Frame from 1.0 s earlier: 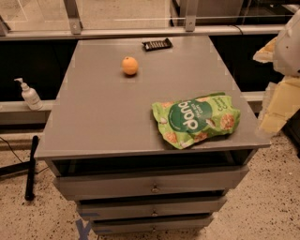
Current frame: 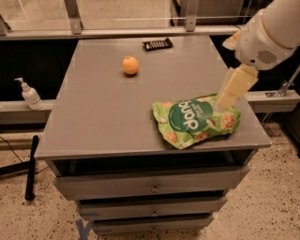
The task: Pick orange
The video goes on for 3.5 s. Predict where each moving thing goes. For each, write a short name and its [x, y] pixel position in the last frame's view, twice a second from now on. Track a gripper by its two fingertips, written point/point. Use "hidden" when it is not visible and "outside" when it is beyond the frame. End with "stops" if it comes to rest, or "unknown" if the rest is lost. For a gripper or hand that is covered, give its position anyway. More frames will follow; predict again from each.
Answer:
white robot gripper with yellow fingers: [217, 109]/[224, 45] [180, 93]/[194, 39] [156, 83]/[175, 37] [139, 77]/[161, 38] [128, 77]/[150, 44] [120, 76]/[140, 50] [120, 75]/[131, 59] [122, 69]/[129, 58]

